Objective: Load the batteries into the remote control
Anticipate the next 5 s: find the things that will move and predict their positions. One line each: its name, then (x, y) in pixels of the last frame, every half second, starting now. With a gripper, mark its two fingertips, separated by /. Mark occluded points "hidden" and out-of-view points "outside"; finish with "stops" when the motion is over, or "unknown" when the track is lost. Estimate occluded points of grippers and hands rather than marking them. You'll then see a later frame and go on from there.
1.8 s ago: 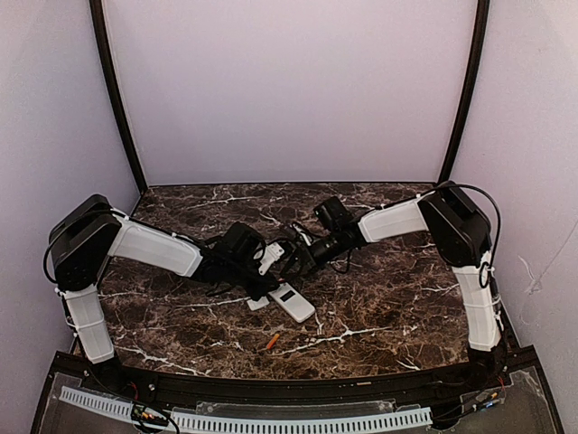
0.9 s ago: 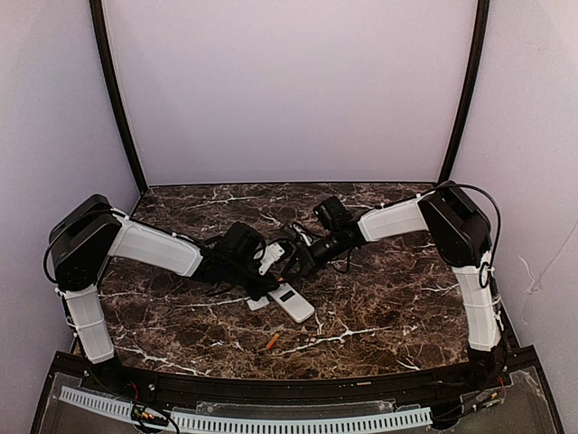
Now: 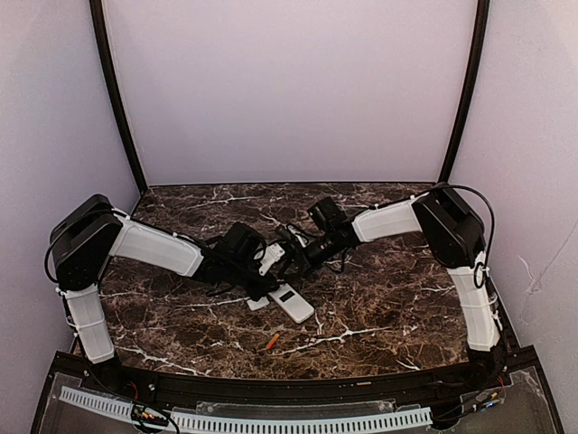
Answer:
robot's right gripper: (280, 278)/(280, 278) (278, 278)/(280, 277) (286, 278)/(292, 278) (302, 280)/(309, 279) (304, 283)/(316, 275) (301, 308)/(314, 293) (298, 317)/(312, 299) stops

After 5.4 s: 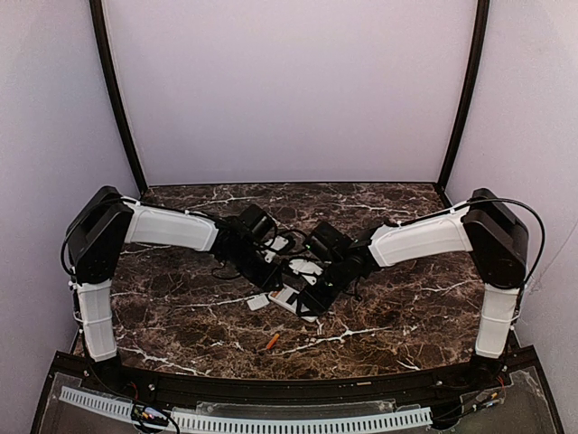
orange battery: (272, 341) (272, 341) (272, 341) hidden hidden (275, 302) (275, 296) (277, 292) (279, 292) hidden hidden
robot's left gripper: (273, 284)/(280, 288) (264, 271)/(279, 280) (248, 282)/(263, 291) (260, 342)/(271, 353) (269, 342)/(276, 348) (270, 332)/(273, 335) (267, 288)/(271, 290) (270, 297)/(273, 299) (271, 296)/(274, 298) (273, 295)/(276, 297) (270, 291)/(282, 298)
robot's right gripper: (299, 313)/(310, 300) (295, 311)/(313, 291) (313, 305)/(331, 285) (321, 297)/(341, 278) (332, 276)/(352, 263) (332, 281)/(349, 267) (333, 290)/(350, 274) stops

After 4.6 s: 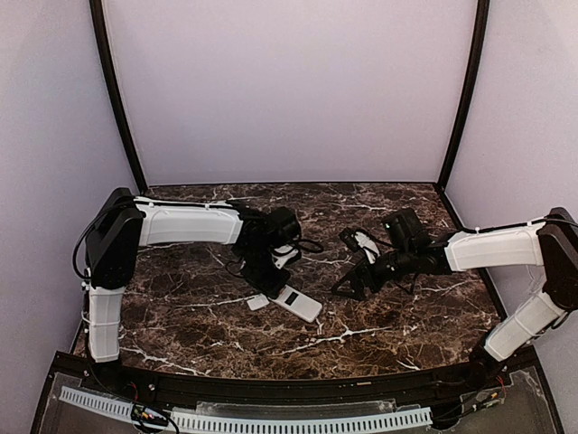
white remote control: (297, 303) (297, 302) (295, 301) (294, 300) (295, 302) (300, 310) (303, 317) stops
orange battery: hidden hidden (277, 292) (277, 293) (277, 295) (282, 304) (287, 311) hidden hidden hidden hidden
orange battery: hidden hidden (274, 291) (273, 292) (273, 294) (279, 303) (284, 310) hidden hidden hidden hidden
robot's left gripper: (272, 295)/(276, 297) (271, 288)/(284, 296) (248, 265)/(268, 276) (236, 258)/(255, 272) (250, 272)/(258, 290) (269, 303)/(270, 317) (275, 311)/(275, 320) (282, 314)/(281, 321) (285, 315)/(284, 320) stops
robot's right gripper: (332, 291)/(349, 275) (332, 292)/(348, 275) (308, 313)/(321, 289) (297, 315)/(310, 290) (300, 312)/(306, 296) (310, 325)/(316, 309) (312, 328)/(317, 312) stops

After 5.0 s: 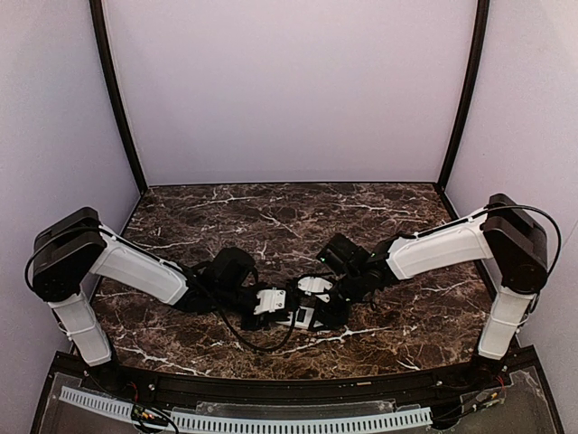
robot's left gripper: (287, 315)/(287, 319) (290, 315)/(289, 317) (289, 308)/(289, 310) (286, 301)/(286, 309) (269, 271)/(276, 284) (268, 304)/(271, 307) (277, 312)/(278, 313) (281, 316)/(282, 316) stops

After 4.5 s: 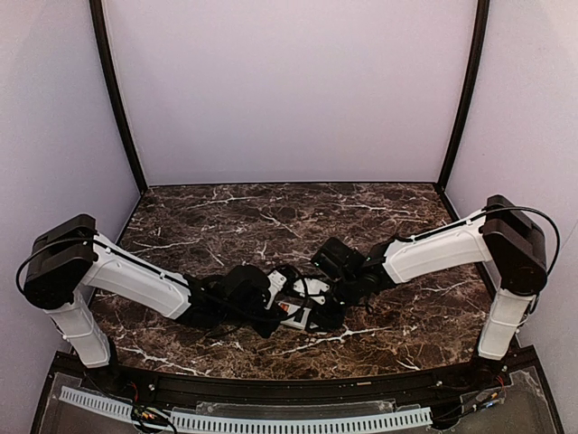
robot's left gripper: (284, 317)/(284, 318) (285, 315)/(285, 316) (271, 319)/(273, 322) (280, 314)/(282, 316) (282, 312)/(283, 313) (281, 314)/(282, 315) (276, 288)/(278, 290) (277, 303)/(280, 305) (280, 309)/(282, 311) (284, 310)/(285, 311) (265, 292)/(277, 300)
robot's right gripper: (308, 329)/(314, 312) (308, 329)/(315, 313) (307, 329)/(314, 312) (307, 328)/(314, 312) (307, 328)/(314, 312) (308, 327)/(315, 311) (305, 329)/(318, 304) (321, 335)/(333, 310) (317, 332)/(326, 309) (315, 327)/(322, 310) (314, 326)/(324, 305)

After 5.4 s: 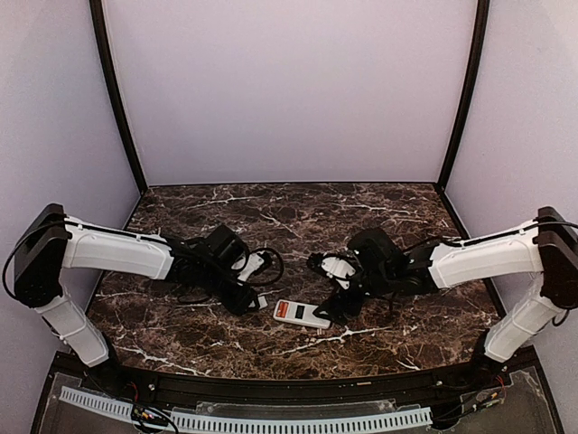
small white battery cover: (256, 303) (257, 303) (259, 302) (271, 300) (287, 307) (288, 319) (291, 321) (292, 320) (292, 314) (291, 308) (293, 303)
robot's left gripper: (248, 297)/(258, 307) (254, 309)/(258, 313) (260, 305)/(260, 306) (274, 299)/(274, 299) (279, 307)/(279, 308) (283, 319)/(282, 319) (287, 319)/(286, 319) (296, 311)/(286, 320) (279, 284)/(277, 304) (288, 294)/(288, 306) (292, 301)/(292, 303)
robot's right gripper: (315, 313)/(331, 283) (323, 286)/(342, 253) (334, 282)/(352, 247) (331, 298)/(342, 261) (327, 311)/(320, 272) (313, 330)/(303, 296) (303, 329)/(299, 316) (302, 325)/(301, 324) (305, 306)/(305, 305) stops

